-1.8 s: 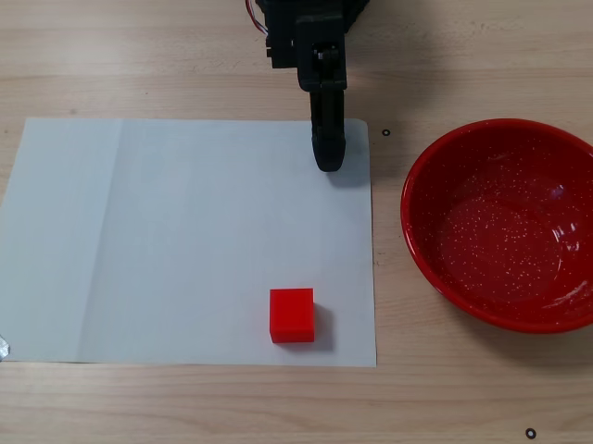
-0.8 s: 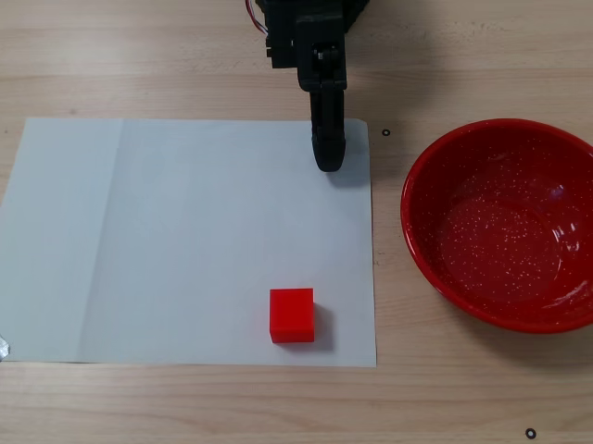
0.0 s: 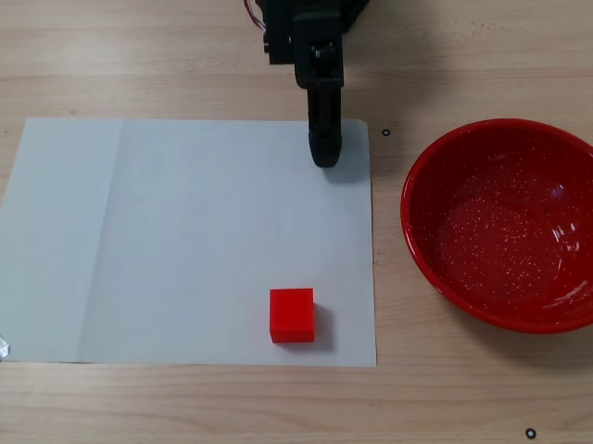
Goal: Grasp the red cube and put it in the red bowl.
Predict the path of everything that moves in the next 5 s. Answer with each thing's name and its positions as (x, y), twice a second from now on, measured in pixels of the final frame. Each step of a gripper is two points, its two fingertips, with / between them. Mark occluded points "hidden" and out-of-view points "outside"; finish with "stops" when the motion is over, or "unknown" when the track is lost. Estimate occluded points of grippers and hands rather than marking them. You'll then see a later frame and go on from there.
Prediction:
red cube: (292, 315) (292, 315) (292, 315) (292, 315) (292, 315) (292, 315) (292, 315) (292, 315) (292, 315) (295, 309) (294, 284)
black robot gripper: (325, 166)/(325, 160) (317, 135)/(317, 130) (306, 145)/(307, 139) (294, 166)/(295, 160) (284, 231)/(285, 209) (283, 313)/(285, 256) (293, 349)/(292, 272) (301, 376)/(296, 285) (300, 368)/(296, 285) (298, 345)/(295, 282) (297, 318)/(294, 258)

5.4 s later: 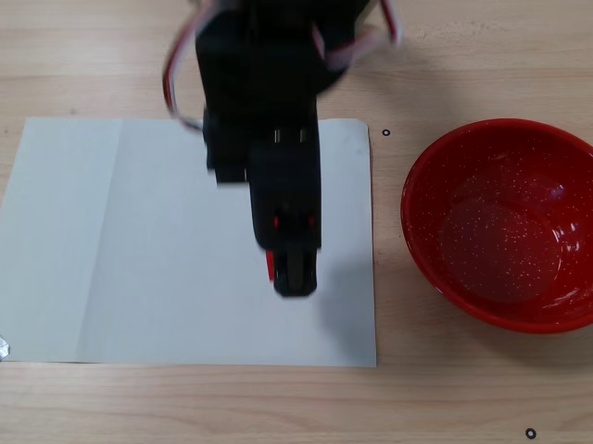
red cube: (291, 251) (323, 197) (434, 168) (505, 159) (518, 195) (517, 217) stops
black robot gripper: (296, 286)/(292, 225) (333, 231)/(322, 171) (455, 197)/(415, 146) (535, 180)/(479, 137) (548, 180)/(497, 145) (524, 174)/(490, 153) (490, 165)/(475, 157) (435, 166)/(424, 160) (380, 168)/(373, 163) (332, 175)/(328, 170) (332, 180)/(329, 175)

